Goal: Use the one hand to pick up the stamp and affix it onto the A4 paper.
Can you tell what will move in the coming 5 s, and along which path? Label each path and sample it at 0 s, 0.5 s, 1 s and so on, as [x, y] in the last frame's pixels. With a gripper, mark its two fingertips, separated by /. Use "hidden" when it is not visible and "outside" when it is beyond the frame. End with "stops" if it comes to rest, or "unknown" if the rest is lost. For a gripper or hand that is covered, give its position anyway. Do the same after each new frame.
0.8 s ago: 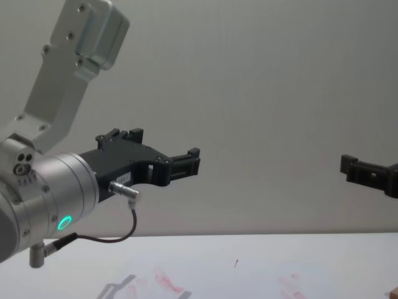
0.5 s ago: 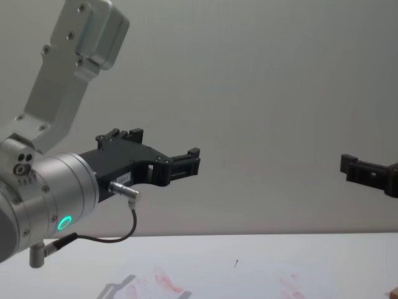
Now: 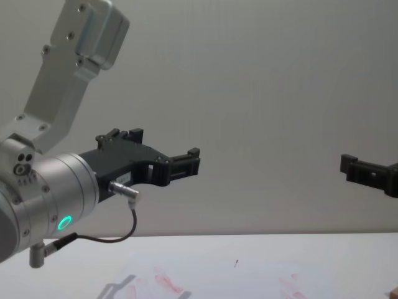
wooden stamp: [395, 295] [395, 295] [395, 295] [395, 295] [395, 295] [395, 295] [395, 295] [395, 295] [394, 294] [392, 288] [345, 242]
right gripper: [346, 163]/[397, 145] [346, 163]/[397, 145] [358, 171]/[397, 152] [384, 214]/[397, 192] [392, 256]/[397, 231] [392, 287]/[397, 262] [389, 298]/[397, 275] outside outside [389, 288]/[397, 278] [338, 237]/[353, 228]

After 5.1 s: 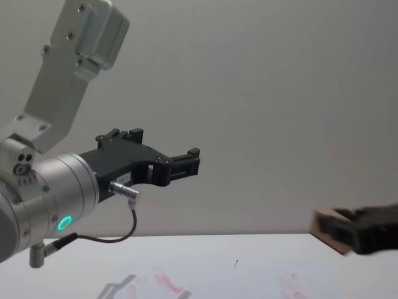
wooden stamp: [333, 231] [281, 247] [256, 278] [248, 296] [249, 298] [247, 259] [312, 229] [371, 238] [390, 260] [391, 276] [392, 293]
right gripper: [325, 224]/[341, 216] [274, 240]/[290, 231] [249, 273]/[265, 264] [241, 295]/[257, 288] [241, 298]/[257, 295] [241, 255]/[257, 248] [304, 222]/[321, 215] [365, 231]/[380, 223] [386, 256]/[397, 248] [389, 277]/[397, 268] [392, 298]/[397, 288]

